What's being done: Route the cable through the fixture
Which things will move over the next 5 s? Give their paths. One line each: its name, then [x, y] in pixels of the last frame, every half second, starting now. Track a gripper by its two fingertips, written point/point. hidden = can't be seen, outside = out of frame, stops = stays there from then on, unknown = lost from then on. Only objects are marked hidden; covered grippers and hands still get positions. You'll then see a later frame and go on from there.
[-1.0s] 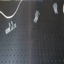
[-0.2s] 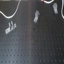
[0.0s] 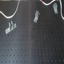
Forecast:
robot gripper: [57, 1]/[58, 0] [54, 4]/[55, 3] [54, 4]/[55, 4] [54, 5]/[55, 4] [54, 5]/[55, 5] [53, 6]/[54, 5] [52, 6]/[53, 5] [51, 6]/[52, 5] [52, 5]/[52, 4] [53, 5]/[54, 4] [55, 4]/[56, 4]

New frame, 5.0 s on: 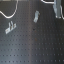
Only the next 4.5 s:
white cable: [42, 1] [42, 1] [42, 2] [43, 4] [43, 4] [42, 3] [42, 3] [42, 3] [42, 3] [42, 3]
robot gripper: [55, 4]/[56, 4] [54, 5]/[55, 4] [54, 6]/[54, 5] [54, 8]/[55, 7] [54, 8]/[55, 8] [53, 8]/[54, 7] [53, 8]/[54, 7] [53, 8]/[54, 7] [53, 7]/[53, 6] [52, 8]/[53, 8]

